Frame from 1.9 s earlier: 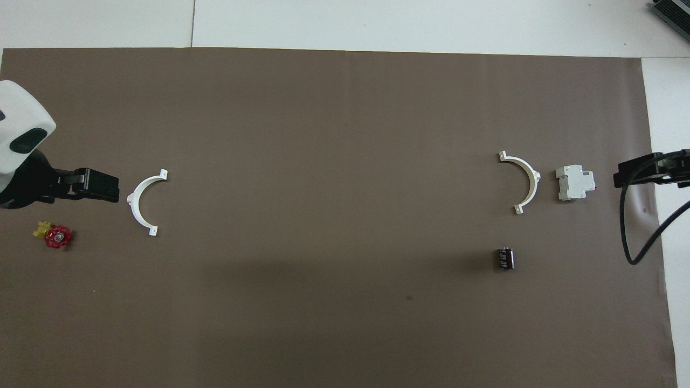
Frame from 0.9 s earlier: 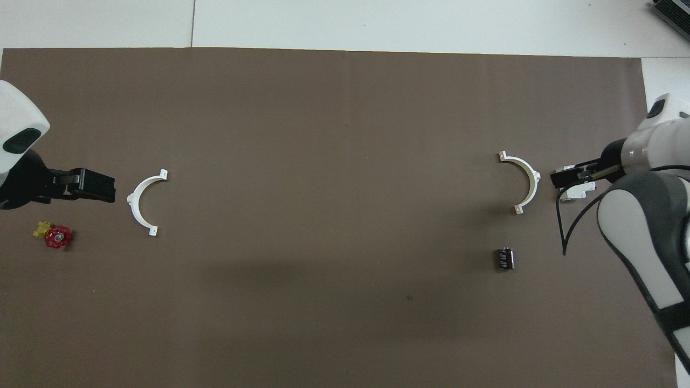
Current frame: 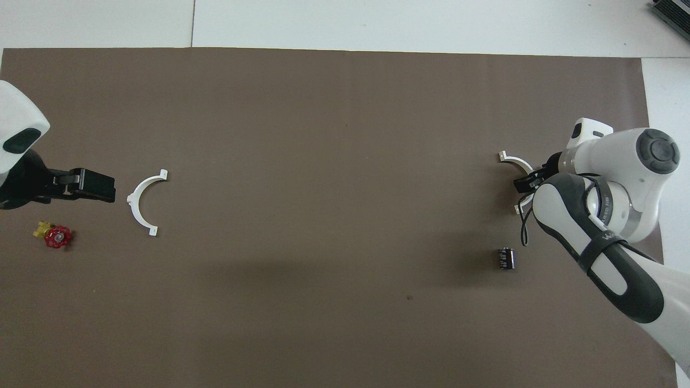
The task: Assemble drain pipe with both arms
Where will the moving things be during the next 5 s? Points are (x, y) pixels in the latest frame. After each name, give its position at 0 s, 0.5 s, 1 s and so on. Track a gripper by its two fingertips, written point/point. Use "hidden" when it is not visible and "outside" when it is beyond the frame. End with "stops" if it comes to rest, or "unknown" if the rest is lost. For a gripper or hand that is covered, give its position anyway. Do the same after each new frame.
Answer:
white half-ring pipe clamp: (521, 182) (517, 185) (470, 181) (404, 181) (365, 188) (353, 194) (345, 198) stops
robot's left gripper: (108, 194)/(47, 196) (108, 194)/(46, 195) (107, 194)/(46, 195) (107, 193)/(46, 195) (107, 193)/(46, 195) (108, 194)/(46, 195) (109, 192)/(48, 193) (112, 184)/(55, 187) (130, 181)/(81, 185) (137, 172)/(94, 178) (149, 183)/(111, 186)
robot's right gripper: (544, 167)/(518, 182) (535, 174)/(527, 179) (500, 167)/(493, 169) (418, 179)/(410, 180) (379, 187)/(371, 187) (363, 196)/(355, 196) (363, 196)/(355, 196) (362, 197)/(354, 197) (378, 189)/(343, 187) (504, 160)/(458, 154) (601, 182)/(551, 178)

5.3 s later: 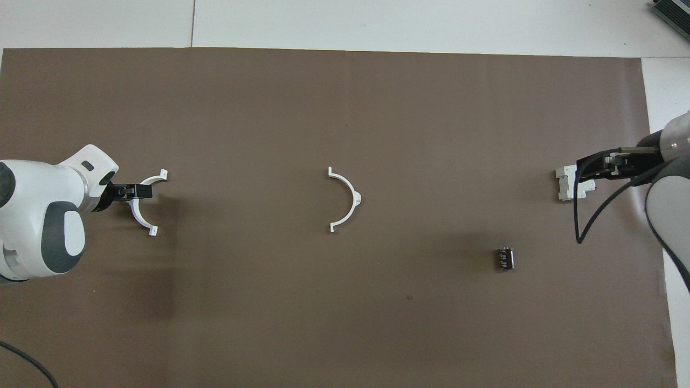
white half-ring pipe clamp: (147, 203) (147, 203) (155, 192) (206, 181) (284, 182) (304, 187) (311, 194) (314, 198) stops
robot's left gripper: (145, 191)/(106, 194) (147, 195)/(111, 198) (139, 195)/(131, 195) (195, 175)/(187, 178) (270, 189)/(262, 191) (292, 191)/(285, 194) (299, 196)/(291, 197) (300, 200)/(292, 201) (305, 201)/(296, 202) stops
robot's right gripper: (632, 179)/(580, 176) (683, 185)/(621, 183) (673, 191)/(613, 190) (688, 191)/(628, 191) stops

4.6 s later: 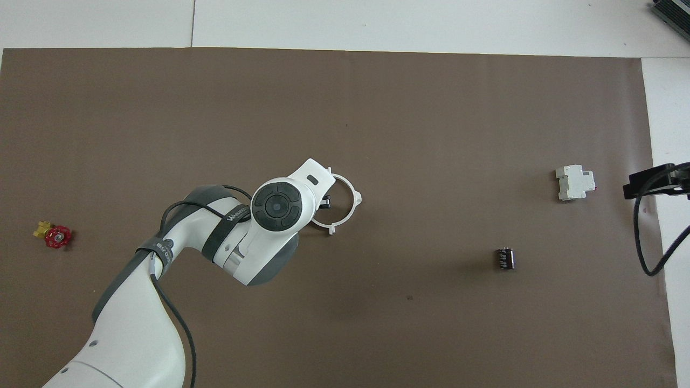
robot's left gripper: (306, 201)/(298, 201) (306, 201)/(298, 202) (316, 200)/(282, 204) (260, 189)/(218, 195) (164, 198)/(112, 200) (91, 217)/(37, 217) (96, 213)/(44, 214) (108, 202)/(55, 202) (85, 212)/(26, 211) (48, 215)/outside (49, 216)/outside

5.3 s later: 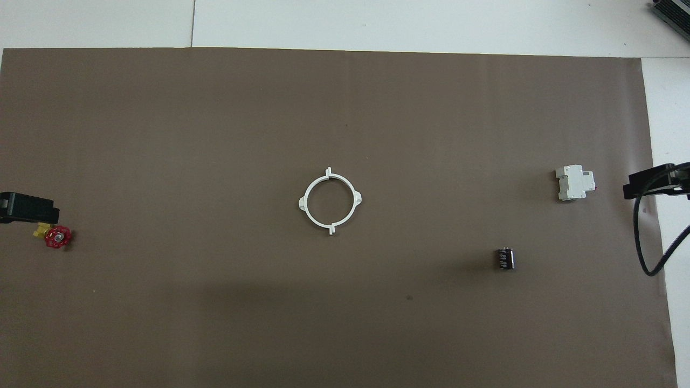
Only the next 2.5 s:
robot's left gripper: (49, 215)/outside (51, 200)/outside (56, 191)/outside (65, 192)/(3, 190) (66, 192)/(3, 191) (69, 186)/(7, 184)

